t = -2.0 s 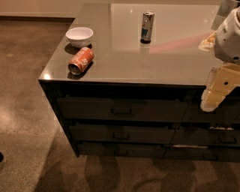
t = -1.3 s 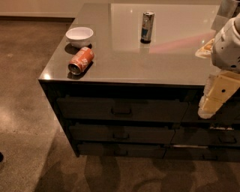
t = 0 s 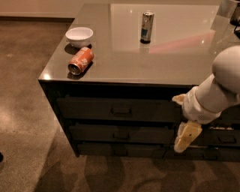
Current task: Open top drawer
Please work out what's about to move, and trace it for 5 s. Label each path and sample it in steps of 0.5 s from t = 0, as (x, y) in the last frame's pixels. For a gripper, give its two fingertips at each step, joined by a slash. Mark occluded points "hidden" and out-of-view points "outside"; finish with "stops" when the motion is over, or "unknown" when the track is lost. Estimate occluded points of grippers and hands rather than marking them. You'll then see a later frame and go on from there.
robot gripper: (173, 99)/(178, 150) (172, 96)/(175, 146) (167, 97)/(168, 145) (159, 98)/(158, 144) (155, 99)/(152, 142) (154, 98)/(150, 139) (156, 96)/(151, 136) (159, 95)/(153, 133) (161, 94)/(155, 129) (161, 96)/(155, 123) (160, 98)/(155, 124)

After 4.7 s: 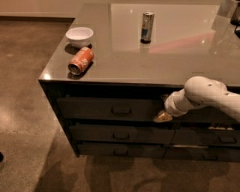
dark grey top drawer: (122, 108) (122, 110) (121, 111) (121, 111) (121, 111) (121, 111) (121, 111) (121, 112) stops
robot gripper: (161, 97)/(155, 120) (160, 99)/(156, 126) (160, 100)/(157, 132) (171, 98)/(166, 140) (167, 97)/(163, 136) (162, 95)/(160, 132) (159, 98)/(157, 128) (157, 105)/(156, 124) (158, 103)/(158, 130) (160, 99)/(160, 135) (161, 104)/(161, 134)

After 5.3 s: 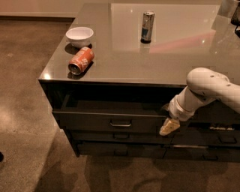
dark grey top drawer: (121, 115) (121, 120) stops
robot gripper: (161, 109)/(162, 134) (163, 121)/(163, 136) (162, 121)/(163, 141) (161, 117)/(164, 143) (163, 111)/(167, 148) (163, 109)/(168, 145) (163, 104)/(170, 141) (162, 108)/(167, 130) (165, 111)/(167, 114) (163, 112)/(165, 115) (159, 116)/(160, 119)

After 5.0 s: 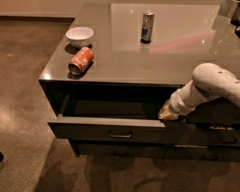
dark grey top drawer: (121, 120) (120, 121) (120, 123) (120, 125) (120, 127) (120, 131) (120, 134) stops
robot gripper: (159, 116)/(160, 119) (159, 118)/(160, 121) (159, 121)/(160, 124) (159, 124)/(161, 128) (161, 130)/(162, 133) (162, 131)/(163, 134) (162, 123)/(164, 127) (159, 125)/(161, 128) (156, 131)/(158, 134) (156, 140)/(158, 143) (158, 142)/(159, 145)

